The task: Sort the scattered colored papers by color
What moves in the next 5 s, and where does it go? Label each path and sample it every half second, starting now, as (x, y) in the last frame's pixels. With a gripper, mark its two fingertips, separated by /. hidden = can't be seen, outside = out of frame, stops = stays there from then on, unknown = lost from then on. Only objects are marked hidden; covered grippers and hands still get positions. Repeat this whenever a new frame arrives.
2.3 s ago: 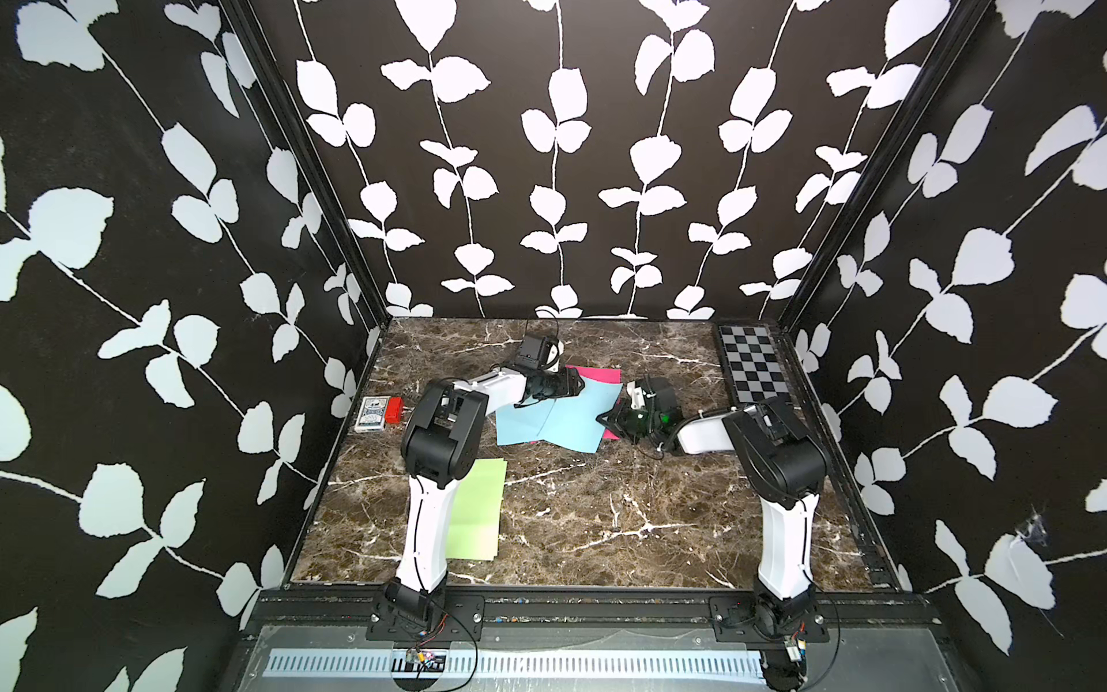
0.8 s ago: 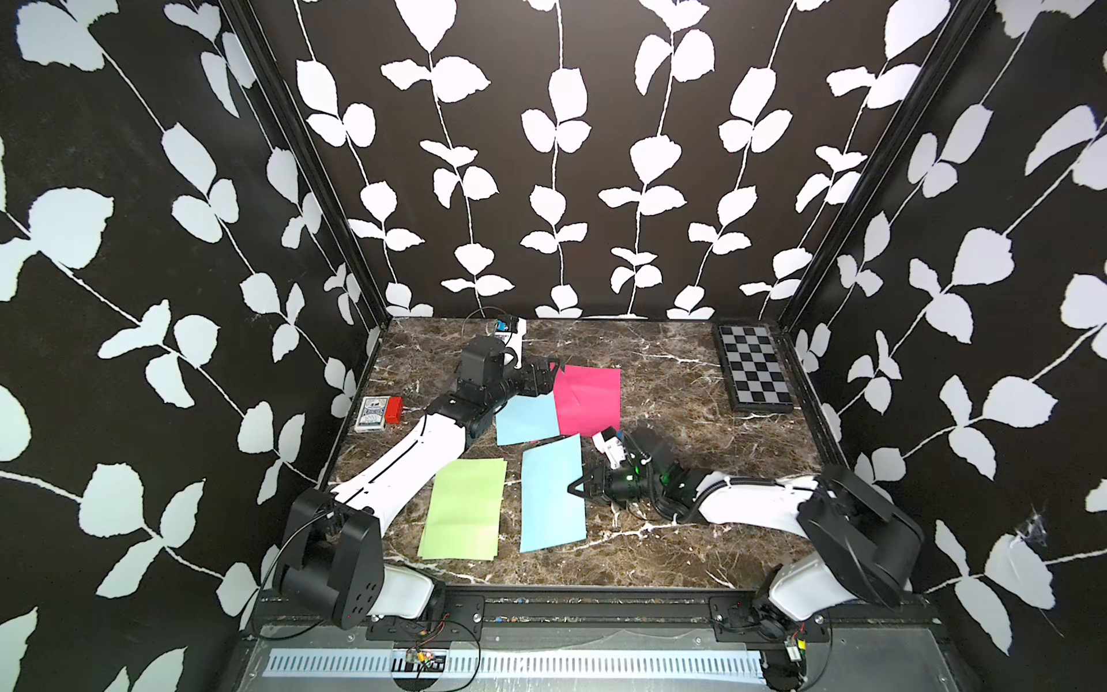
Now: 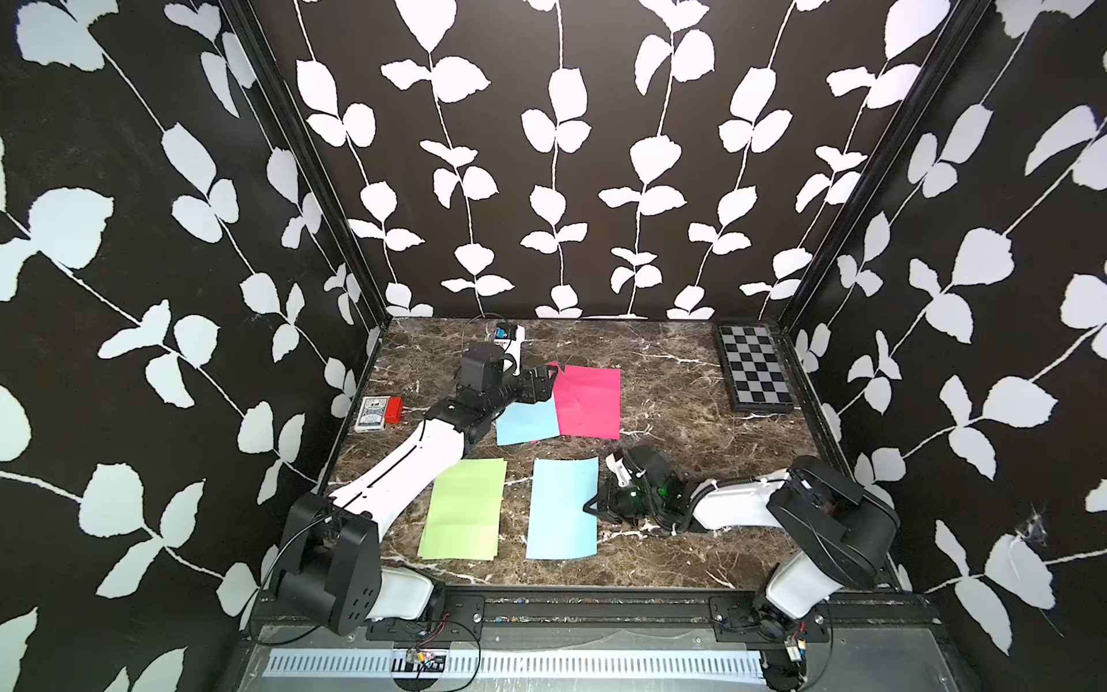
robot's left gripper: (523, 367)/(556, 370) (523, 368)/(556, 370) (524, 371)/(557, 373) (525, 371)/(558, 373) (508, 392)/(541, 390) (514, 396)/(528, 393) (513, 399)/(514, 399) stops
robot's right gripper: (584, 509)/(585, 510) (587, 513)/(588, 513) (576, 506)/(582, 509) (588, 502)/(603, 508) (586, 439)/(602, 444) (555, 397)/(568, 402) (550, 401)/(562, 406) (550, 404)/(562, 409) (547, 405)/(558, 410) stops

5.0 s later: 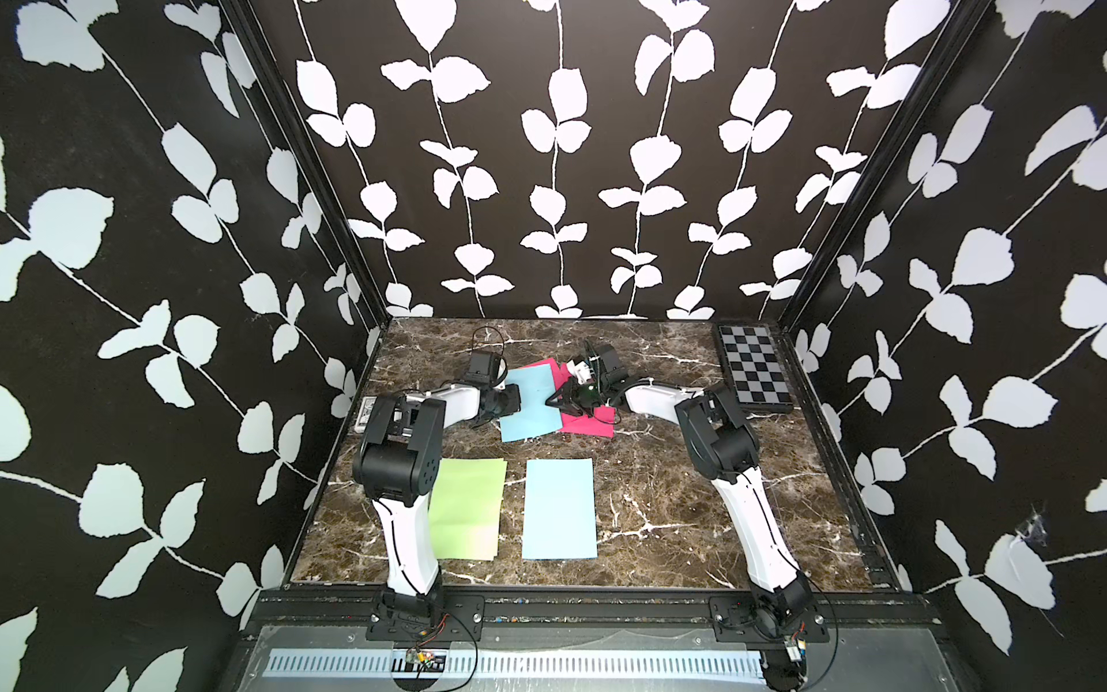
light blue paper: (529, 403) (531, 401) (531, 399) (533, 395) (529, 396) (552, 466) (552, 495) (556, 496) (559, 501) stops
robot's left gripper: (515, 405)/(516, 405) (518, 402)/(519, 402) (519, 402)/(520, 402) (507, 370)/(520, 369) (486, 362)/(514, 358) (486, 374)/(516, 369) (488, 378)/(519, 373) (489, 382)/(521, 376) stops
robot's right gripper: (545, 403)/(550, 407) (545, 407)/(549, 410) (546, 408)/(547, 409) (544, 397)/(545, 398) (544, 403)/(545, 403) (568, 469)/(568, 470) (562, 495)/(563, 496) (569, 505)/(570, 505) (575, 514)/(576, 514) stops

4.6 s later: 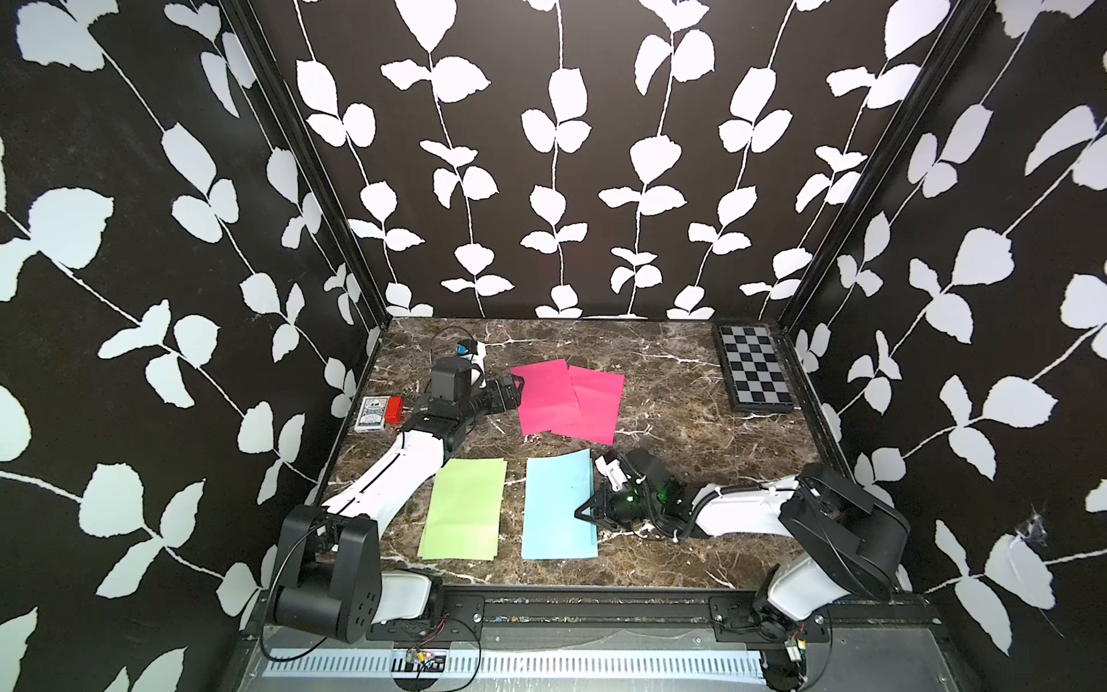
robot's left gripper: (491, 387)/(523, 381) (492, 388)/(524, 382) (492, 388)/(524, 383) (493, 389)/(525, 383) (494, 391)/(526, 385) (514, 387)/(540, 382) (523, 397)/(548, 390) stops
robot's right gripper: (576, 515)/(576, 516) (577, 517)/(578, 518) (577, 517)/(586, 522) (580, 514)/(591, 520) (611, 497)/(624, 503) (622, 413)/(640, 418) (576, 386)/(588, 391) (564, 388)/(575, 394) stops

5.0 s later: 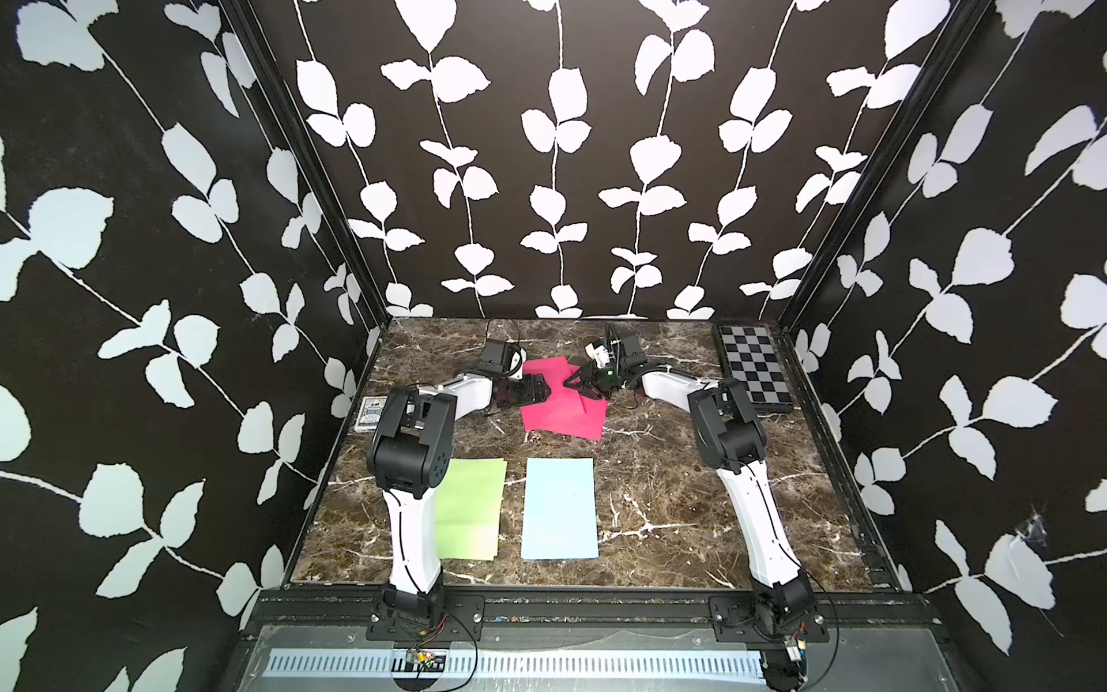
pink paper: (548, 393) (550, 391) (550, 391) (550, 391) (556, 387) (565, 382) (577, 384) (576, 377) (571, 365) (565, 372) (563, 378)
robot's left gripper: (525, 398)/(551, 393) (525, 396)/(551, 391) (525, 394)/(552, 390) (525, 394)/(552, 390) (522, 395)/(552, 392) (517, 373)/(538, 366) (540, 360)/(547, 354) (550, 362)/(551, 352) (553, 367)/(554, 356) (556, 364)/(557, 354) (553, 373)/(560, 369)
robot's right gripper: (563, 384)/(570, 389) (565, 389)/(567, 391) (567, 399)/(569, 401) (567, 400)/(568, 400) (569, 395)/(569, 395) (577, 382)/(578, 382) (596, 383)/(596, 383) (592, 376)/(592, 376) (589, 366)/(589, 366) (582, 379)/(583, 380) (587, 388)/(587, 388)

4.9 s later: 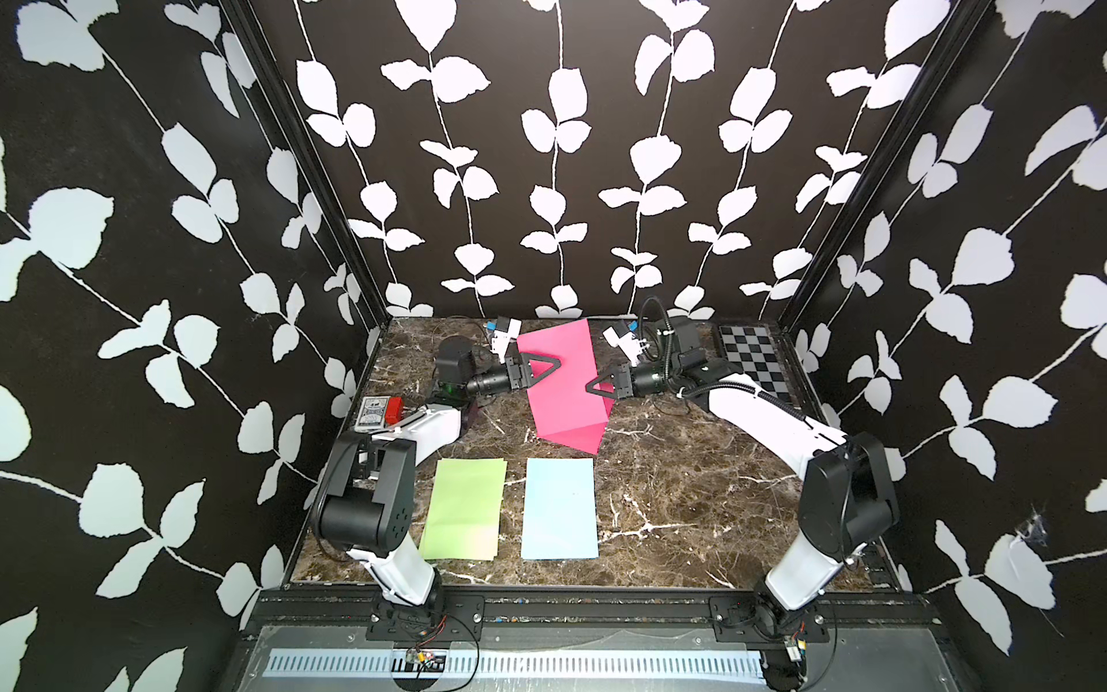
pink paper: (562, 379) (567, 376) (568, 372) (570, 371) (572, 374) (578, 377) (615, 382) (666, 440) (672, 484) (663, 495) (658, 498)
robot's left gripper: (554, 369)/(560, 365) (553, 377)/(560, 373) (555, 377)/(560, 375) (556, 377)/(559, 375) (558, 377)/(559, 377) (561, 378)/(562, 378) (592, 374)/(593, 374) (666, 438)/(667, 437) (654, 483)/(655, 483) (642, 491)/(643, 490) (633, 496)/(644, 494)
robot's right gripper: (587, 388)/(587, 388) (589, 383)/(590, 383) (590, 384)/(590, 384) (594, 382)/(595, 382) (596, 387)/(598, 388) (595, 388)/(601, 389) (645, 392)/(663, 390) (681, 403)/(707, 402) (674, 416)/(698, 418) stops

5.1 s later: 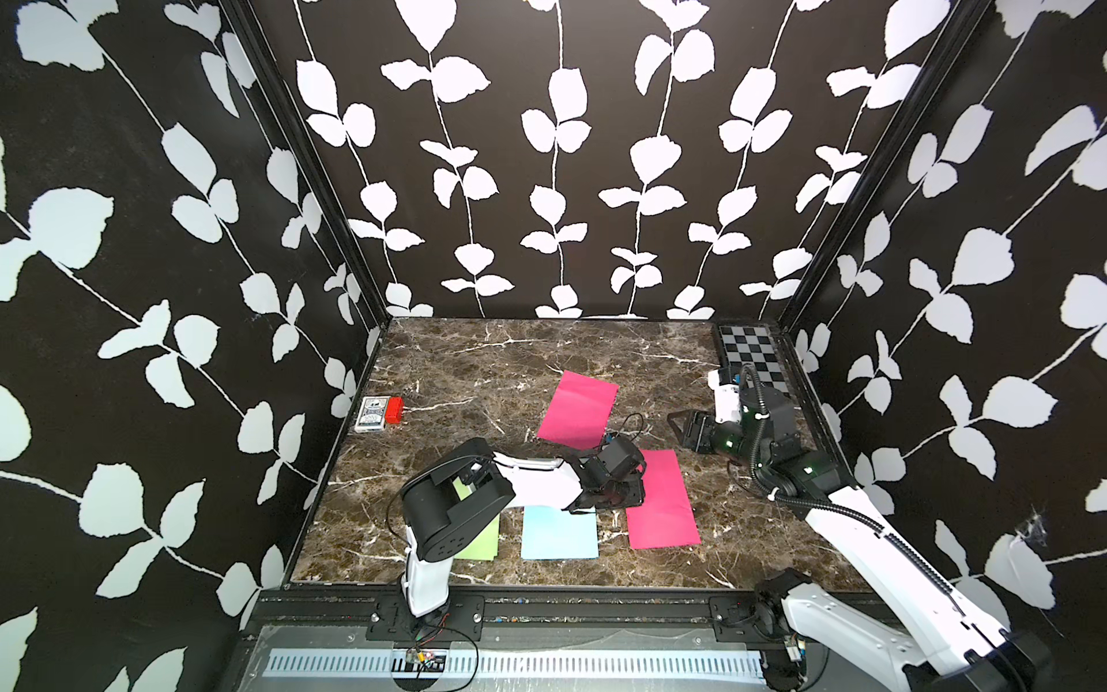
robot's left gripper: (632, 496)/(644, 494) (616, 487)/(632, 486) (561, 421)/(579, 419) (549, 399)/(565, 397) stops
robot's right gripper: (669, 417)/(692, 419) (664, 417)/(687, 419) (638, 422)/(658, 425) (606, 410)/(622, 416) (599, 408)/(614, 415) (597, 408)/(611, 416) (600, 402)/(612, 413) stops

